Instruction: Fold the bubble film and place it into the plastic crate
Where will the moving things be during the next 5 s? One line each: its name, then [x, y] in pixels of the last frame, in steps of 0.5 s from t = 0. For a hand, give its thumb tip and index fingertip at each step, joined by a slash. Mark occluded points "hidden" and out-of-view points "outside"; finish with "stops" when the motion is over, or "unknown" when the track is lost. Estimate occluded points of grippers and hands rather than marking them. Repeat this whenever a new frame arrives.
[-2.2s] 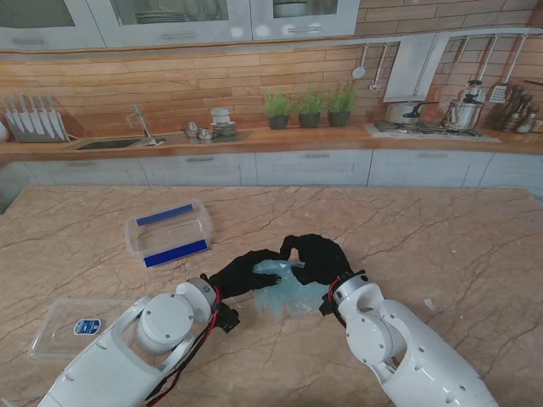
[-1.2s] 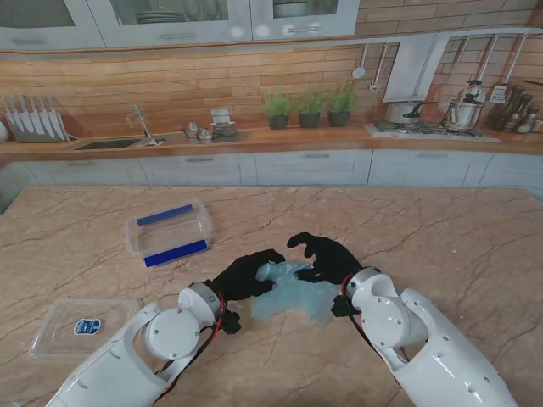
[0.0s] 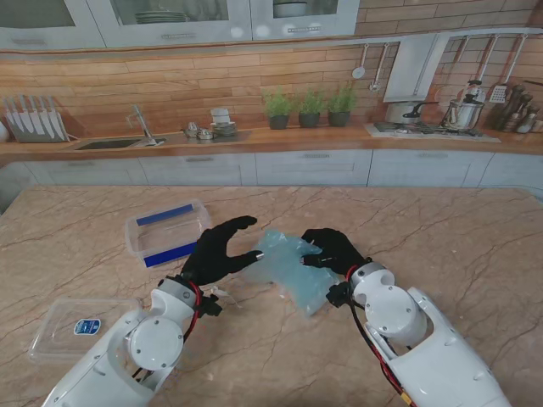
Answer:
blue bubble film: [292, 268] [304, 265] [309, 263] [311, 263] [313, 264] [313, 264] [314, 264] [319, 263] [332, 260] [357, 258] [372, 259]
clear plastic crate with blue clips: [170, 233] [170, 233] [170, 233] [170, 233] [170, 234] [170, 236] [172, 237] [183, 239] [210, 242] [243, 246] [269, 248]
left robot hand: [261, 255]/[255, 220] [215, 226]/[209, 198] [194, 223]/[189, 199] [183, 227]/[178, 205] [181, 234]/[178, 215] [185, 240]/[183, 225] [190, 242]/[190, 229] [208, 245]/[209, 233] [242, 247]/[244, 238] [274, 254]/[277, 245] [300, 257]/[303, 245]
right robot hand: [301, 259]/[303, 240] [313, 256]/[315, 236] [319, 254]/[320, 234] [322, 255]/[323, 236] [323, 256]/[323, 237] [322, 256]/[323, 237] [323, 256]/[324, 237] [328, 254]/[329, 235] [340, 253]/[341, 234] [367, 254]/[366, 236] [383, 258]/[382, 239]

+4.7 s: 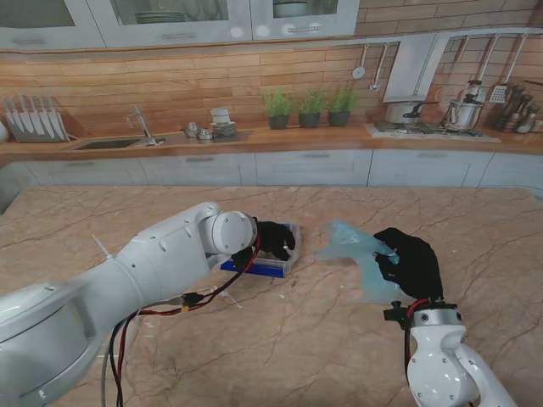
blue bubble film: [366, 258] [377, 259] [376, 259] [374, 259] [370, 259] [356, 256] [322, 242] [295, 221] [283, 226] [280, 234] [279, 238]
clear plastic crate with blue clips: [259, 248] [278, 248] [278, 242] stops
left robot hand: [288, 258]/[293, 248] [311, 257]/[311, 243] [308, 242]/[304, 226] [312, 240]/[308, 223] [313, 232]/[309, 214] [284, 209]/[280, 190] [243, 213]/[236, 192] [236, 220]/[227, 198] [239, 223]/[231, 201] [250, 229]/[244, 206] [262, 238]/[259, 214]
right robot hand: [376, 256]/[375, 237] [389, 260]/[388, 241] [388, 259]/[386, 240] [386, 259]/[384, 240] [382, 259]/[381, 239] [368, 252]/[366, 233] [332, 231]/[329, 214] [301, 206]/[295, 191] [287, 213]/[279, 200] [282, 222]/[274, 210] [280, 227]/[273, 213]

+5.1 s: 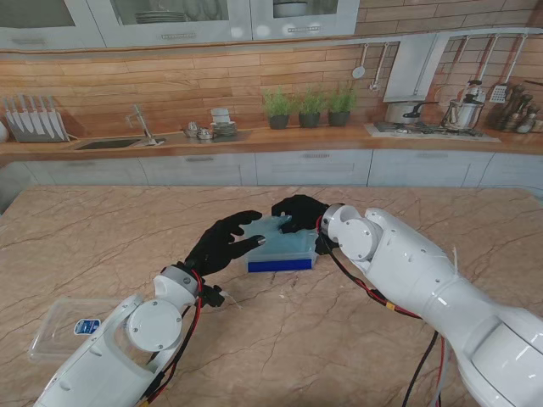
left robot hand: [264, 240]/[261, 215] [277, 242]/[274, 220] [288, 242]/[286, 225] [288, 236]/[285, 223] [291, 235]/[284, 220] [294, 234]/[288, 221] [291, 232]/[286, 220] [288, 230]/[283, 220] [287, 226]/[283, 216] [285, 225]/[282, 213] [283, 225]/[280, 212]
right robot hand: [280, 228]/[273, 214] [282, 233]/[274, 217] [280, 232]/[271, 216] [281, 231]/[273, 215] [282, 232]/[274, 216] [285, 231]/[277, 213] [289, 227]/[282, 215] [294, 223]/[288, 217] [288, 228]/[278, 216] [285, 231]/[279, 220] [285, 235]/[279, 225]

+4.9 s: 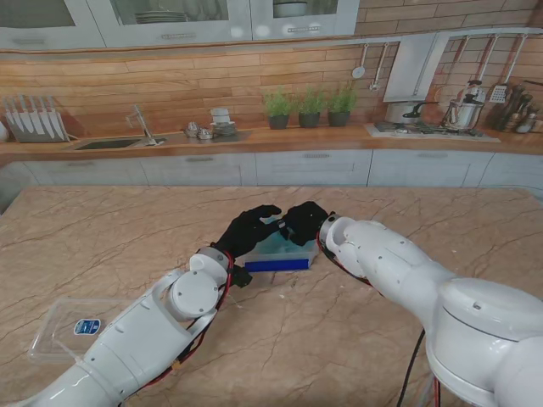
left robot hand: [283, 224]/[281, 211] [279, 228]/[275, 215] [277, 232]/[274, 220] [278, 228]/[275, 213] [281, 224]/[278, 207] [291, 221]/[289, 204] [292, 226]/[290, 210] [293, 229]/[291, 215] [294, 230]/[290, 219] [292, 233]/[287, 222] [288, 236]/[287, 222]
right robot hand: [283, 233]/[279, 223] [291, 246]/[281, 236] [288, 244]/[276, 231] [288, 245]/[276, 233] [288, 245]/[276, 235] [288, 246]/[276, 235] [289, 249]/[278, 236] [290, 250]/[280, 235] [291, 249]/[283, 230] [294, 236]/[290, 216] [306, 225]/[307, 204]

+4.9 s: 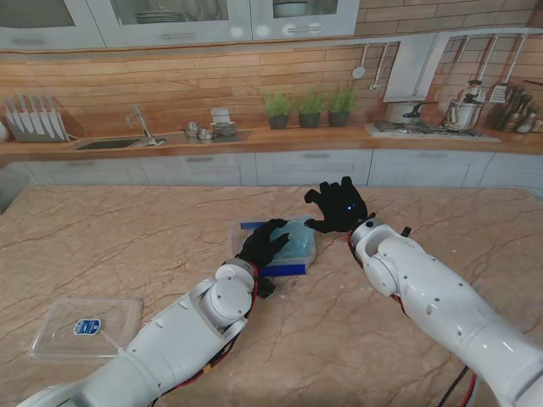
left robot hand: [289, 236]/[287, 222] [285, 239]/[287, 224] [286, 238]/[288, 225] [285, 238]/[286, 224] [282, 241]/[284, 224] [283, 244]/[284, 225] stops
right robot hand: [305, 223]/[306, 200] [311, 231]/[311, 218] [299, 241]/[293, 230] [299, 243]/[289, 230] [298, 244]/[285, 228] [296, 244]/[282, 227] [294, 239]/[281, 226] [291, 237]/[280, 226] [290, 242]/[279, 229] [288, 244]/[279, 231] [288, 232]/[283, 216]

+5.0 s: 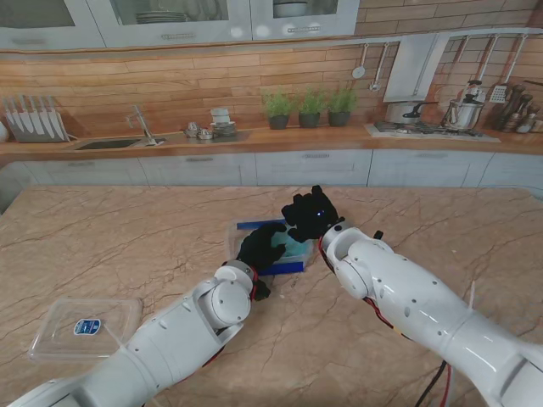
left robot hand: [284, 247]/[286, 228] [284, 245]/[282, 227] [281, 240]/[277, 222] [279, 234]/[275, 217] [275, 230]/[271, 212] [259, 221]/[255, 206] [207, 252]/[194, 241] [155, 283]/[133, 276] [120, 298]/[91, 296] [97, 310]/[65, 308] [84, 322]/[50, 318]
right robot hand: [288, 231]/[283, 216] [290, 241]/[283, 224] [291, 239]/[284, 221] [293, 235]/[287, 216] [294, 232]/[288, 213] [293, 226]/[300, 210] [292, 245]/[299, 228] [291, 264]/[298, 246] [291, 274]/[299, 255] [291, 269]/[297, 253] [289, 265]/[294, 250]

